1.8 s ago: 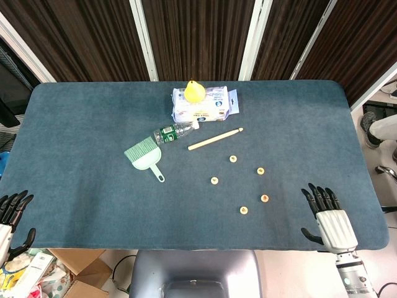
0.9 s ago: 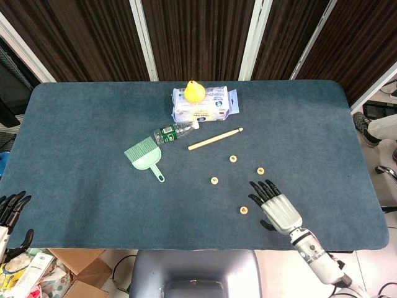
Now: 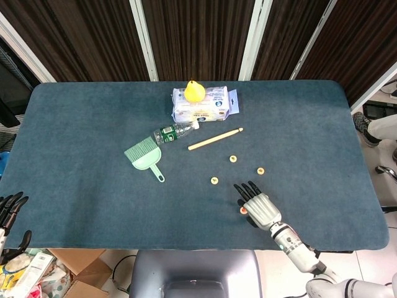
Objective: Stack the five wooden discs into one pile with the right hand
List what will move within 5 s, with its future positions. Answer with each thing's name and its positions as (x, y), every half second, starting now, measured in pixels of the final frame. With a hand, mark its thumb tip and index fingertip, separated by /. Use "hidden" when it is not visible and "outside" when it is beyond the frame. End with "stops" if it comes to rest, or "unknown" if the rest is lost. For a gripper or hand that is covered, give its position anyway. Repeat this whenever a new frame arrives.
round wooden disc with red character: (244, 210) (244, 210) (244, 209) (260, 198) (264, 197) (265, 197) (265, 197) hidden (265, 197) stops
right robot hand: (247, 217)/(239, 202) (245, 215)/(240, 205) (245, 214)/(241, 204) (260, 203)/(257, 193) (265, 201)/(262, 191) (265, 202)/(262, 192) (267, 203)/(261, 188) (249, 192)/(242, 176) (226, 183)/(220, 166) (219, 184)/(215, 173) (216, 185)/(213, 175)

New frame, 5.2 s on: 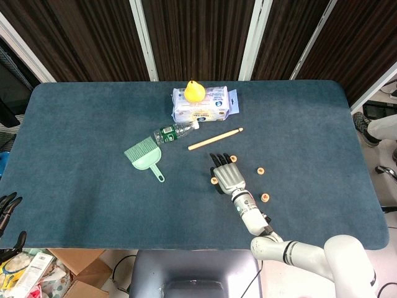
round wooden disc with red character: (215, 181) (215, 181) (247, 190) (265, 192) (267, 195) stops
right robot hand: (216, 185)/(213, 176) (216, 185)/(213, 176) (249, 194)/(246, 185) (266, 197)/(263, 187) (269, 200)/(266, 190) (270, 201)/(265, 188) (271, 205)/(265, 190) (271, 205)/(265, 191) (274, 186)/(269, 170) (264, 174)/(261, 160) (262, 176)/(259, 166)

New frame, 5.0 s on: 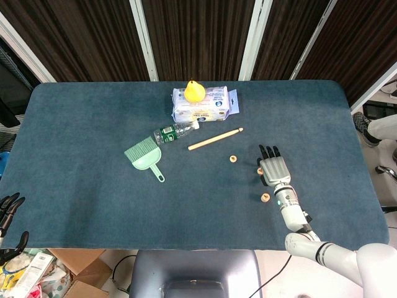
round wooden disc with red character: (261, 171) (261, 172) (259, 175) (262, 188) (267, 196) (267, 197) (267, 196) (267, 196) hidden hidden (267, 196)
right robot hand: (262, 176)/(259, 166) (262, 176)/(259, 167) (260, 179)/(258, 170) (264, 192)/(261, 183) (269, 200)/(265, 191) (270, 200)/(266, 189) (272, 194)/(267, 178) (258, 173)/(254, 157) (242, 163)/(239, 149) (235, 163)/(233, 152) (234, 164)/(232, 154)

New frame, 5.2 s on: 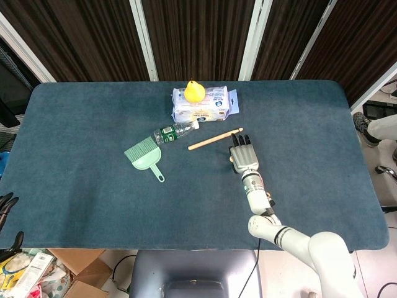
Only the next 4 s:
round wooden disc with red character: (233, 159) (234, 161) (236, 171) (254, 188) (266, 194) stops
left robot hand: (21, 232)/(18, 197) (19, 234)/(17, 200) (21, 231)/(18, 198) (24, 231)/(21, 198) (24, 232)/(22, 198) (24, 232)/(22, 198) (25, 231)/(22, 196) (27, 230)/(25, 197) (28, 231)/(26, 197)
right robot hand: (234, 164)/(231, 154) (234, 165)/(232, 156) (236, 176)/(234, 166) (255, 193)/(251, 183) (267, 199)/(264, 189) (270, 200)/(266, 190) (271, 200)/(265, 186) (284, 209)/(276, 185) (309, 221)/(306, 189)

